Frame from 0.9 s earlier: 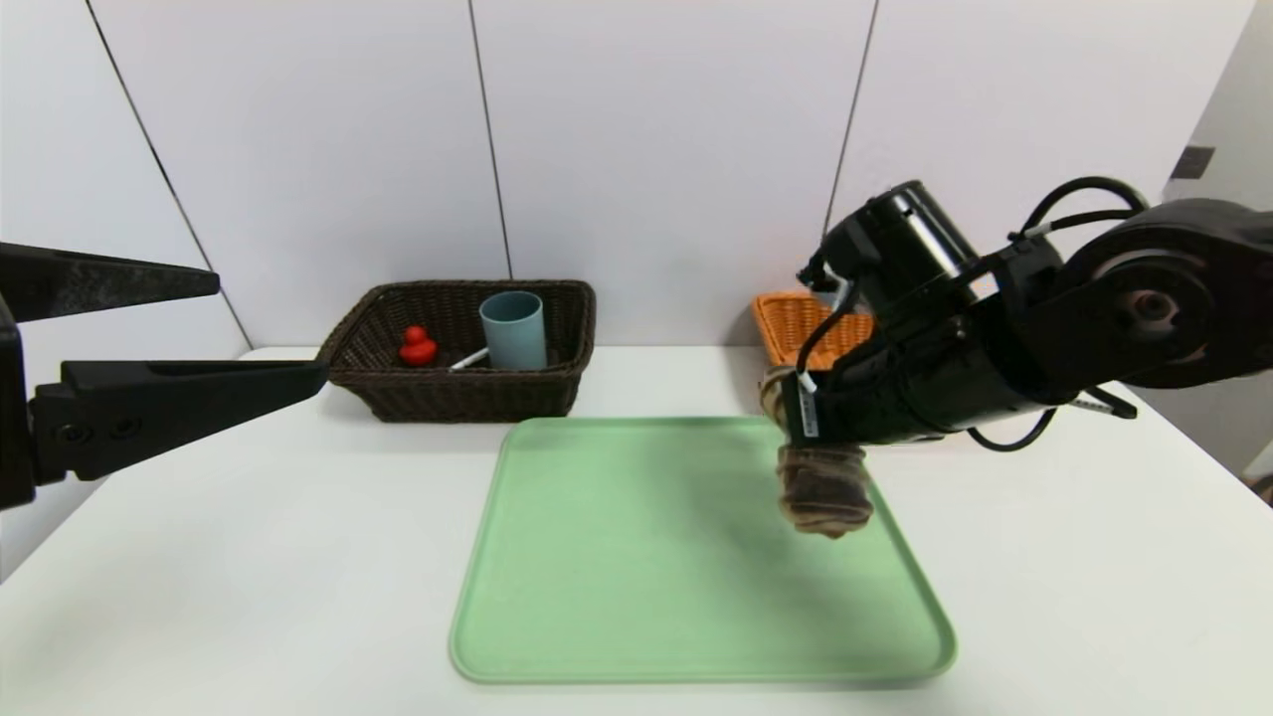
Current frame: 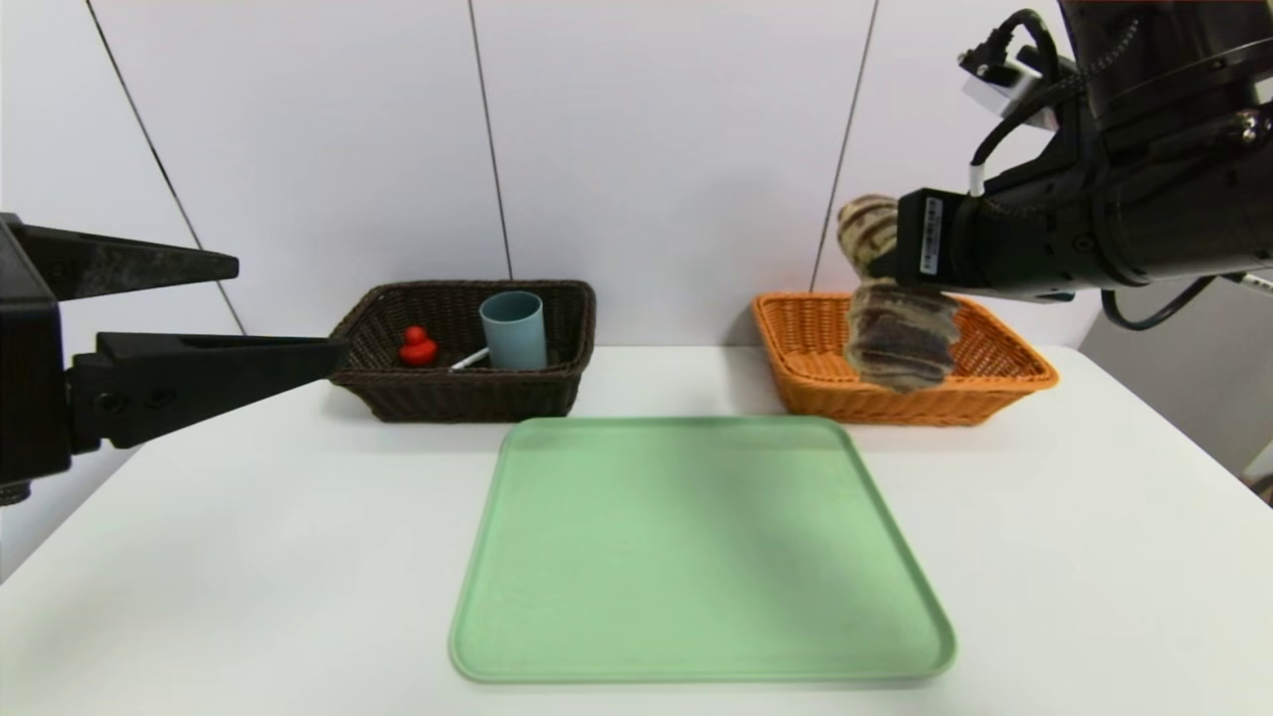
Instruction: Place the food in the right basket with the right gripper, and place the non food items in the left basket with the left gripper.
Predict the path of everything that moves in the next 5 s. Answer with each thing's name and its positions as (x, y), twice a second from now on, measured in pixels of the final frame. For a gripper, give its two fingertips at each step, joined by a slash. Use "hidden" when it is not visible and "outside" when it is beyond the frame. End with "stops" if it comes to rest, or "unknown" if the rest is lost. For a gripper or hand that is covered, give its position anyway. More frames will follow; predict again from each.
striped bread loaf: (893, 294) (943, 278) (981, 306) (970, 288) (959, 271) (956, 307) (947, 320) (942, 342) (941, 345) (932, 350) (925, 356)
robot's left gripper: (232, 270)/(335, 344) (351, 222)/(452, 278) (393, 208)/(495, 259) (399, 228)/(498, 282) (396, 220)/(497, 273) (395, 203)/(497, 254) (390, 192)/(494, 242) (390, 189)/(493, 240) (389, 187)/(493, 237) stops
robot's right gripper: (881, 275)/(890, 276) (942, 256)/(951, 258) (986, 276)/(994, 278) (967, 273)/(975, 274) (947, 258)/(953, 254) (940, 300)/(943, 294) (932, 312)/(934, 306) (926, 338)/(937, 302) (925, 346)/(944, 282) (906, 322)/(938, 252) (895, 319)/(930, 246)

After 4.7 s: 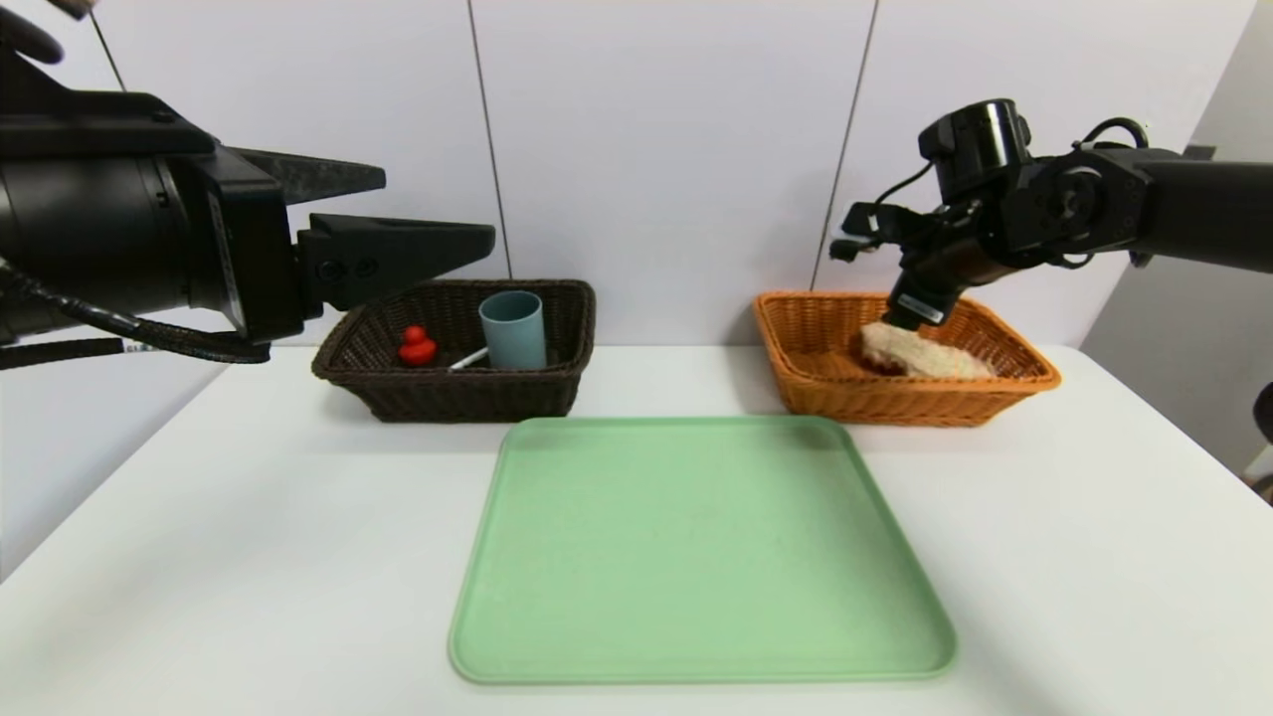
robot's left gripper: (381, 182)/(486, 233) (377, 178)/(482, 227) (290, 162)/(403, 196) (105, 257)/(233, 284) outside/(32, 462) outside outside outside outside outside outside
robot's right gripper: (896, 316)/(930, 245) (904, 312)/(945, 237) (976, 313)/(1059, 250) (1186, 376)/outside outside outside outside outside outside outside outside

